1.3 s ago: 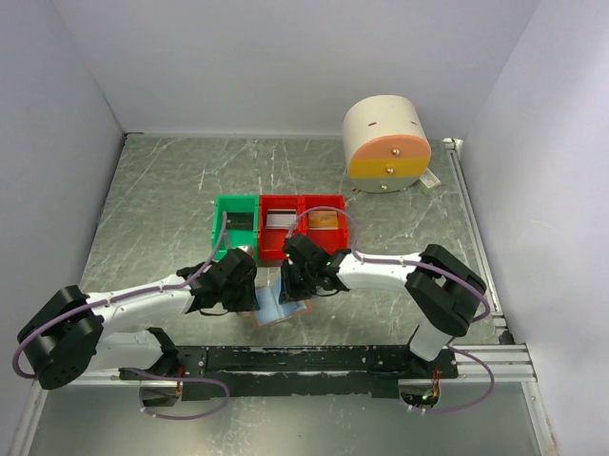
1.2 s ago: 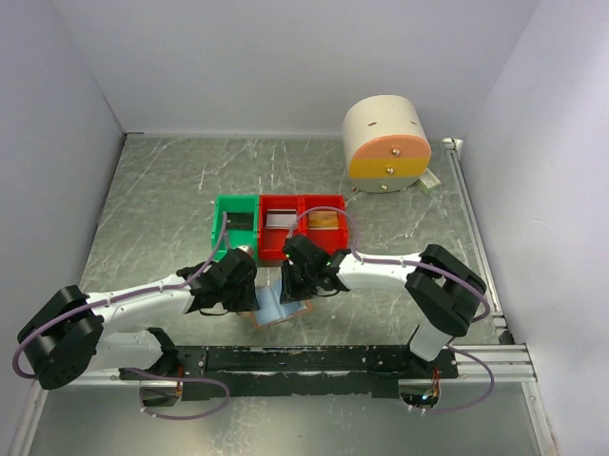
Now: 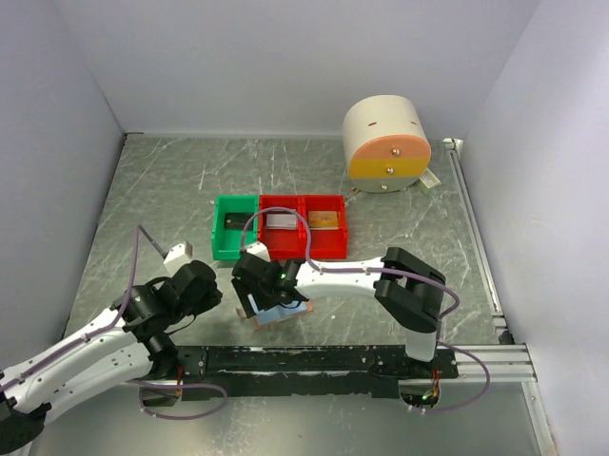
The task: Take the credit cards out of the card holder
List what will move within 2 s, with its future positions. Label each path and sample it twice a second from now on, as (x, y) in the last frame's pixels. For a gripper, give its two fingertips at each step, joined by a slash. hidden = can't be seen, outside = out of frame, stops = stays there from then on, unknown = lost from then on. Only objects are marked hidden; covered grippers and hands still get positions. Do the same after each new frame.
robot's left gripper: (214, 297)/(221, 294) (213, 296)/(219, 293) (212, 296)/(219, 293) (209, 296)/(229, 289) (192, 266)/(221, 257)
robot's right gripper: (248, 310)/(273, 298) (255, 305)/(269, 299) (262, 301)/(268, 299) (257, 275)/(283, 268) (337, 226)/(371, 233)

